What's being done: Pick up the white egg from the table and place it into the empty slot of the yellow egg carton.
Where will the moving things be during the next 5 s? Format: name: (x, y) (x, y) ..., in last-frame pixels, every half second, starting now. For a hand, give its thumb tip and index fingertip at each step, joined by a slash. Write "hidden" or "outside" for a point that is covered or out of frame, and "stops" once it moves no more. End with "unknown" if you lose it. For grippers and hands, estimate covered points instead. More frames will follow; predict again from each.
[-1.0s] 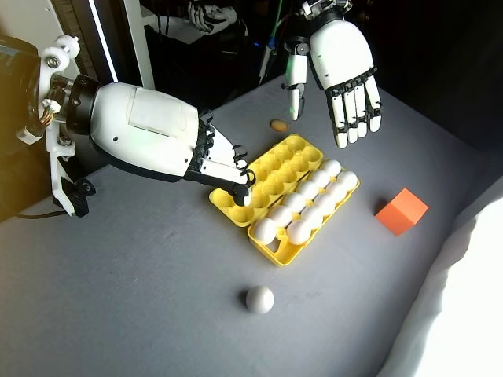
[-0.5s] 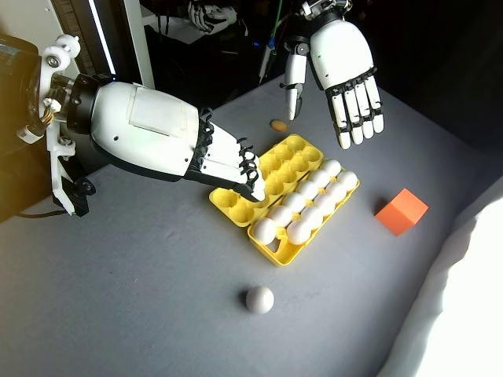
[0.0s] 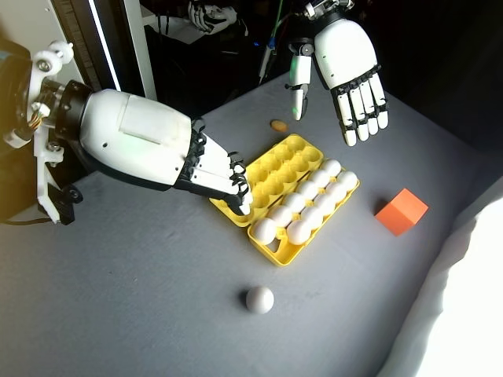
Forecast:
left robot hand: (196, 179)/(244, 185) (215, 218)/(267, 226) (232, 252)/(288, 262) (243, 264)/(299, 282) (255, 276)/(311, 302) (258, 282)/(310, 310) (256, 284)/(301, 310) (254, 287)/(293, 311) (253, 288)/(286, 310) (253, 289)/(281, 307) (253, 290)/(277, 305)

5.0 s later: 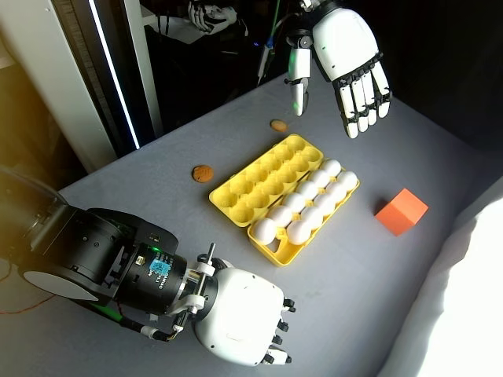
left robot hand: (253, 290)/(277, 305) (254, 291)/(274, 304) (255, 291)/(275, 304) (264, 285)/(285, 299) (273, 258)/(295, 269) (281, 248)/(303, 256) (278, 242)/(299, 247) (274, 242)/(295, 246) (270, 243)/(295, 246) (274, 245)/(318, 251) (224, 254)/(278, 262)

